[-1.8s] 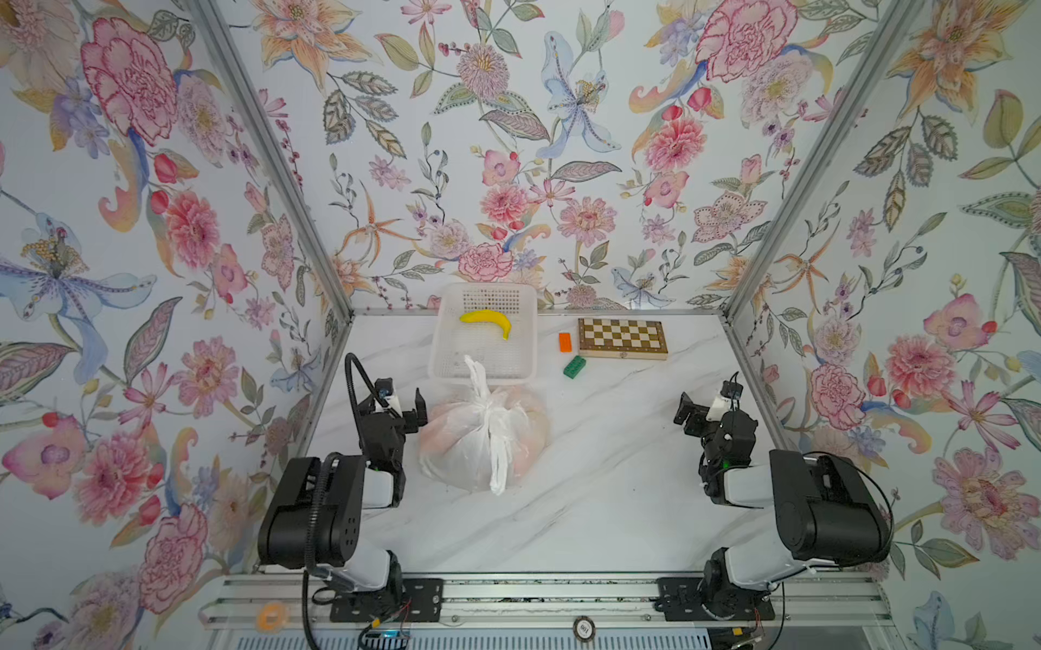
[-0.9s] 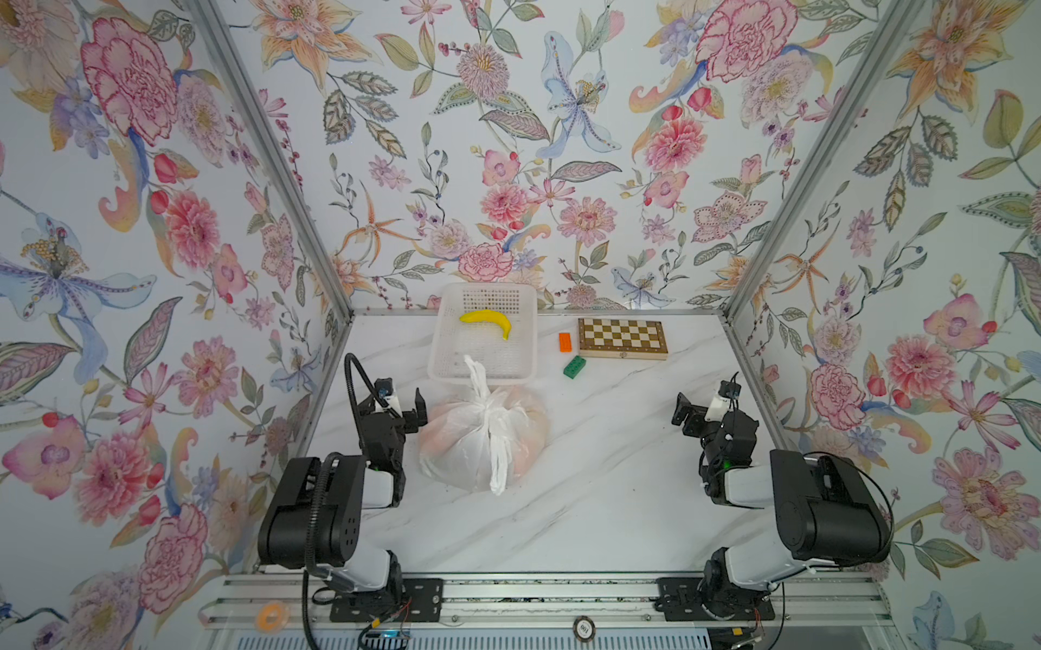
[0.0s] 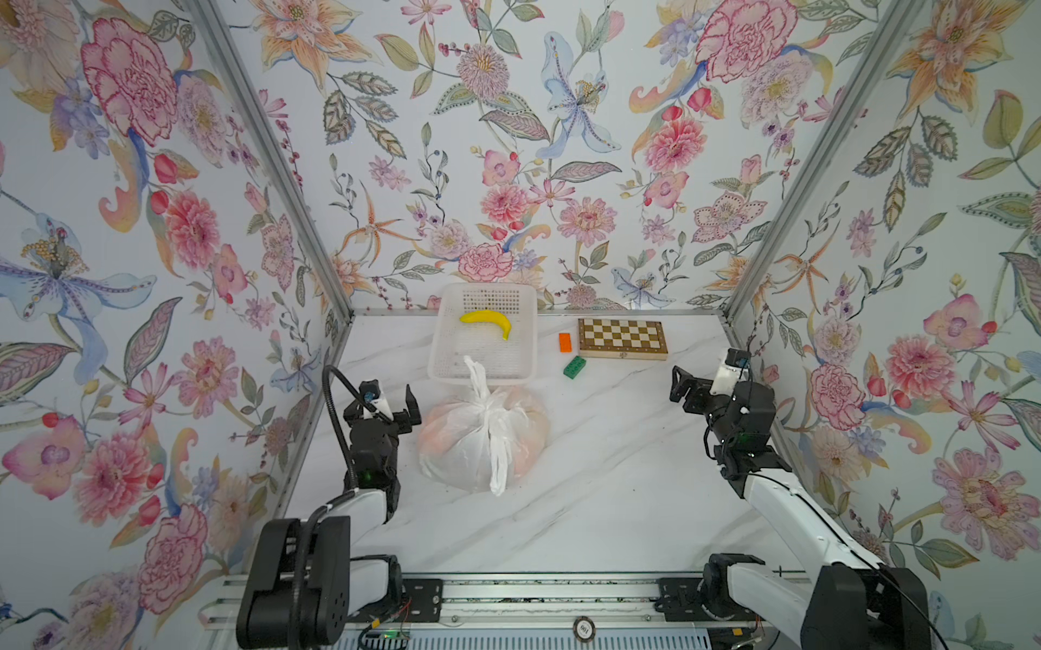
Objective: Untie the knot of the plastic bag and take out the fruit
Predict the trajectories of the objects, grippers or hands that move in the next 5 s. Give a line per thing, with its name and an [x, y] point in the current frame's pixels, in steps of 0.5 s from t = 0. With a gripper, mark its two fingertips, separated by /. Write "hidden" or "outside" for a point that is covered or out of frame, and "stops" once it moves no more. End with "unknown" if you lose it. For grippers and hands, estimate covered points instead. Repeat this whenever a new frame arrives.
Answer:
robot's left gripper: [365, 394]/[409, 388] [389, 359]/[430, 350] [454, 400]/[484, 398] [467, 433]/[491, 433] [481, 428]/[485, 429] [478, 423]/[479, 423] [472, 419]/[483, 420] [480, 386]/[501, 394] [490, 396]/[512, 410] [500, 407]/[506, 411] [483, 395]/[484, 396]
robot's right gripper: [675, 369]/[715, 375] [587, 359]/[619, 358] [515, 393]/[540, 388] [498, 421]/[511, 416] [500, 413]/[502, 412] [522, 412]/[523, 412] [557, 418]/[560, 419] [541, 385]/[557, 384] [521, 417]/[539, 413] [526, 430]/[534, 427] [535, 415]/[536, 415]

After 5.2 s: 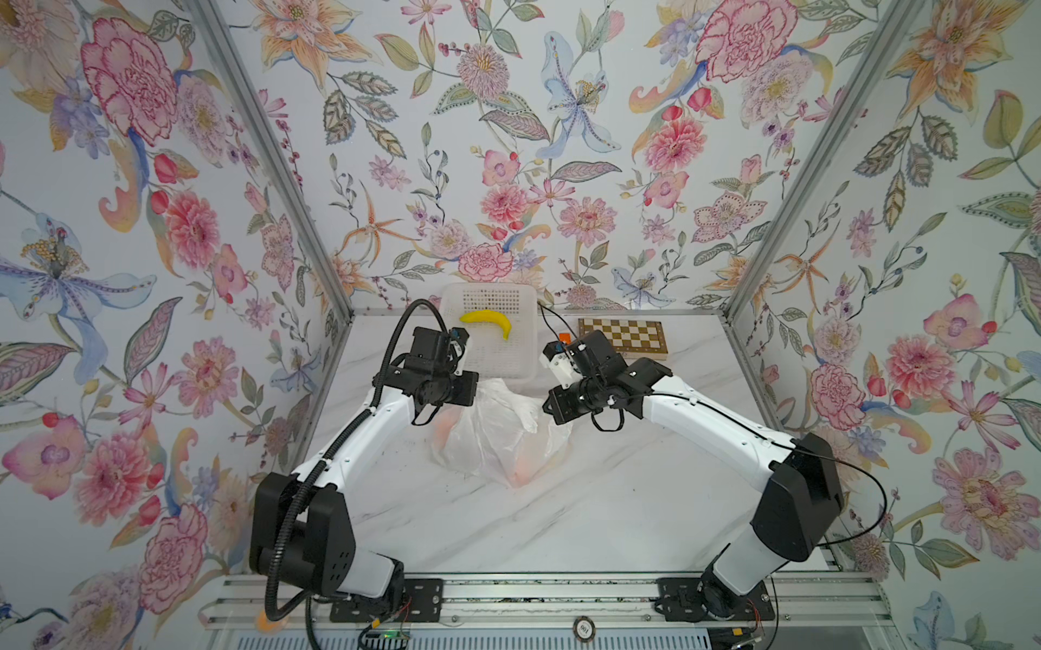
white plastic bag: [501, 432] [501, 432] [509, 435] [510, 436] [510, 437] [511, 436] [519, 431] stops
robot's left gripper: [472, 387]/[473, 387] [468, 372]/[469, 371] [477, 364]/[484, 362] [462, 380]/[471, 377] [478, 411]/[491, 407] [485, 409]/[510, 402] [496, 405]/[521, 401] [494, 406]/[504, 404] [501, 404]/[516, 400] [500, 402]/[501, 402] [465, 402]/[466, 402]
robot's right gripper: [544, 409]/[545, 408] [559, 438]/[560, 438] [543, 461]/[548, 455] [545, 394]/[557, 389] [511, 400]/[530, 399] [526, 400]/[527, 400] [548, 379]/[549, 380] [561, 371]/[562, 371] [557, 374]/[557, 374] [561, 373]/[562, 373] [587, 375]/[588, 376]

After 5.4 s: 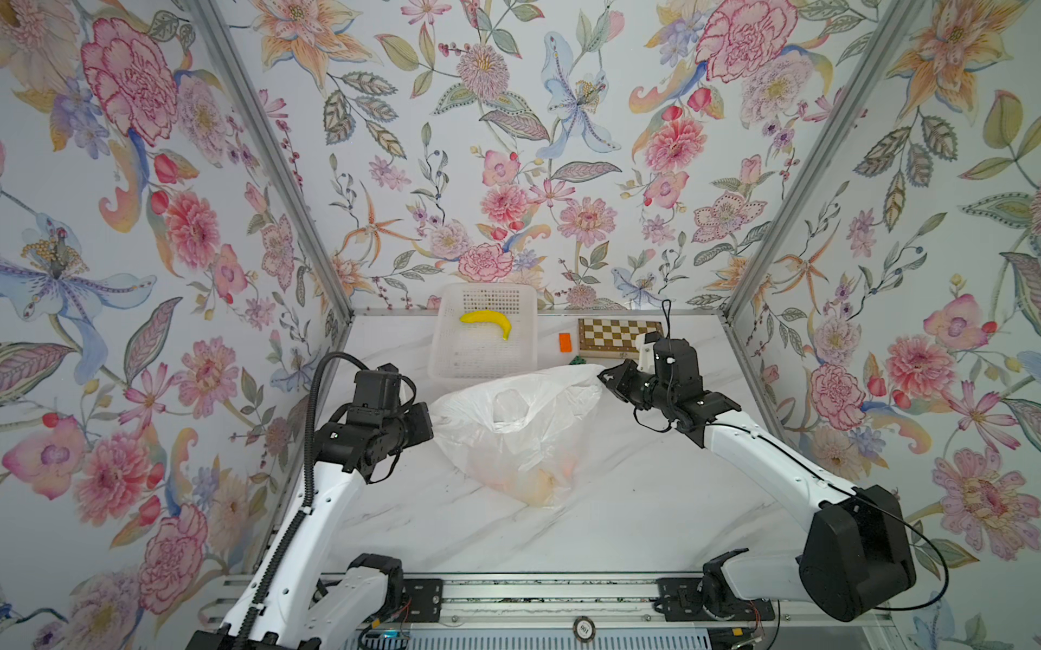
white plastic bag: [517, 429] [517, 428] [516, 430] [516, 431] [516, 430] [518, 424] [519, 410] [519, 398] [518, 397] [521, 396] [522, 405]
robot's left gripper: [424, 422]/[424, 422] [422, 370]/[443, 369] [473, 348]/[498, 356] [497, 370]/[521, 388] [501, 356]/[502, 356] [498, 339]/[498, 339] [496, 335]/[496, 335] [496, 298]/[497, 298] [491, 296]/[501, 298] [471, 306]/[489, 308] [488, 374]/[509, 376]
robot's right gripper: [599, 374]/[600, 374] [589, 368]/[602, 378] [567, 366]/[586, 372] [544, 389]/[566, 389] [527, 406]/[554, 396] [505, 423]/[533, 403] [521, 426]/[524, 425] [520, 469]/[520, 468] [526, 487]/[539, 473] [524, 410]/[550, 397] [519, 401]/[544, 399]

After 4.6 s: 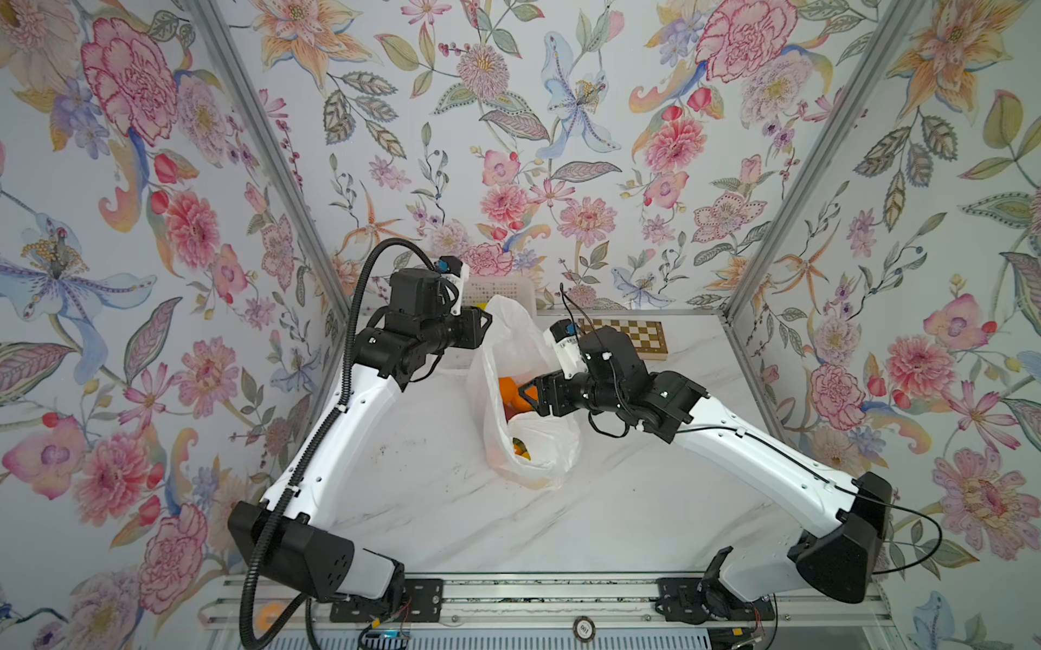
white plastic bag: [522, 396] [522, 408] [521, 420] stops
robot's left gripper: [475, 317]/[492, 319] [482, 390]/[505, 391] [467, 444]/[487, 449] [467, 426]/[492, 432] [456, 418]/[483, 422] [441, 427]/[481, 432] [441, 426]/[483, 432] [444, 424]/[485, 430] [438, 405]/[479, 407] [453, 376]/[491, 376] [444, 374]/[481, 372]
robot's right gripper: [520, 391]/[547, 382] [524, 415]/[548, 413] [554, 494]/[579, 484] [532, 465]/[560, 455] [499, 435]/[527, 425] [487, 427]/[523, 411] [481, 429]/[515, 414] [487, 432]/[510, 422] [492, 427]/[515, 417] [499, 431]/[523, 421] [503, 436]/[527, 424]

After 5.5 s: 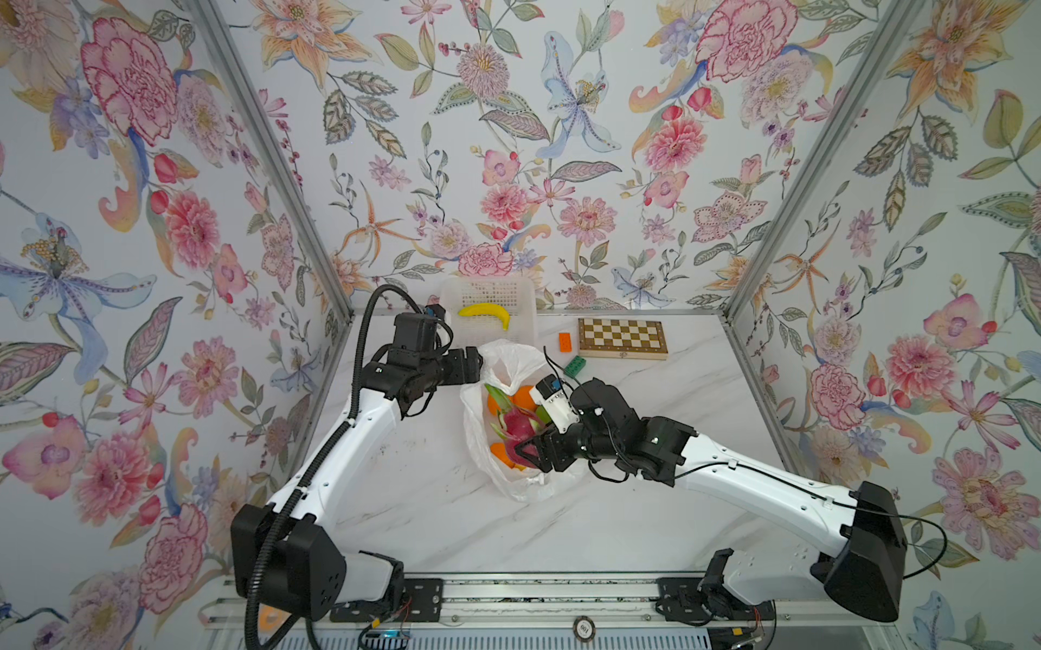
pink dragon fruit: [519, 429] [529, 386] [539, 336] [527, 318] [513, 325] [495, 320] [475, 309] [465, 324] [466, 343] stops
robot's left gripper: [443, 363]/[480, 360] [444, 356]/[480, 353] [444, 344]/[482, 341] [469, 312]/[499, 295] [505, 336]/[533, 321] [505, 334]/[527, 322] [458, 289]/[486, 279] [451, 323]/[479, 317] [452, 352]/[477, 348] [448, 354]/[482, 350] [442, 325]/[479, 319]
robot's right gripper: [518, 449]/[539, 433] [524, 430]/[544, 413] [532, 347]/[555, 341] [519, 330]/[541, 321] [500, 343]/[521, 329] [495, 350]/[526, 329] [518, 347]/[553, 328] [528, 353]/[563, 339] [525, 355]/[560, 342] stops

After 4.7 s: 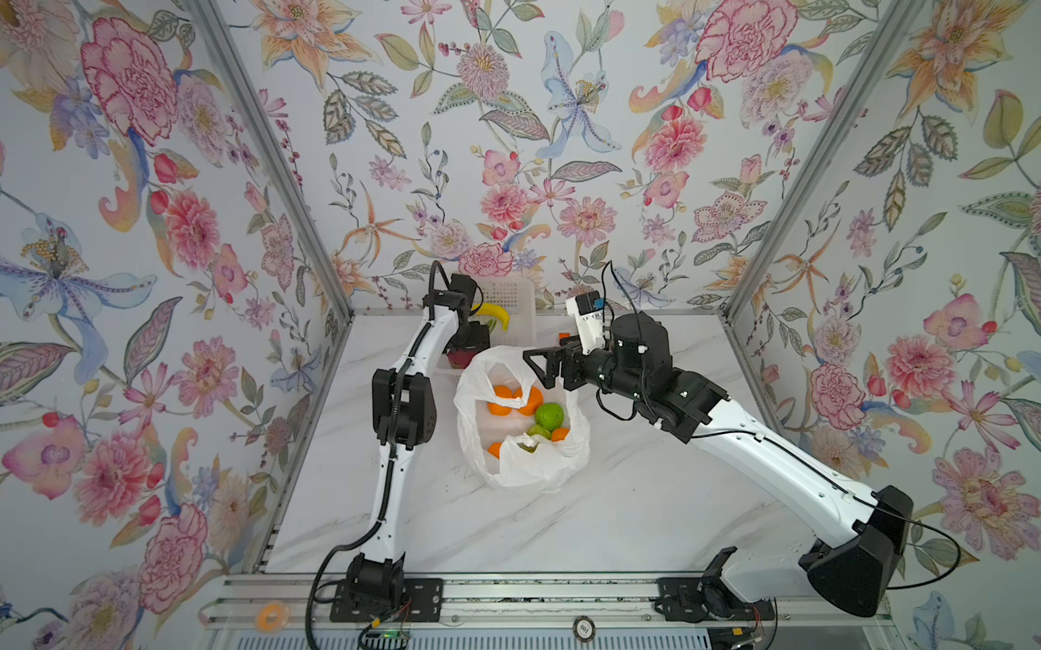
robot's left gripper: [446, 350]/[481, 346] [442, 294]/[482, 285] [452, 337]/[489, 336] [470, 370]/[497, 373] [487, 374]/[506, 375] [488, 373]/[508, 374] [487, 379]/[506, 379] [487, 378]/[506, 378] [486, 379]/[506, 378] [482, 378]/[502, 378] [478, 371]/[500, 370]
robot's right gripper: [524, 355]/[559, 342] [523, 361]/[557, 349] [528, 389]/[555, 377] [514, 423]/[540, 411] [536, 496]/[557, 476] [526, 466]/[554, 444] [516, 430]/[542, 421] [520, 438]/[550, 432] [522, 441]/[541, 438] [524, 430]/[543, 427] [524, 425]/[543, 421]

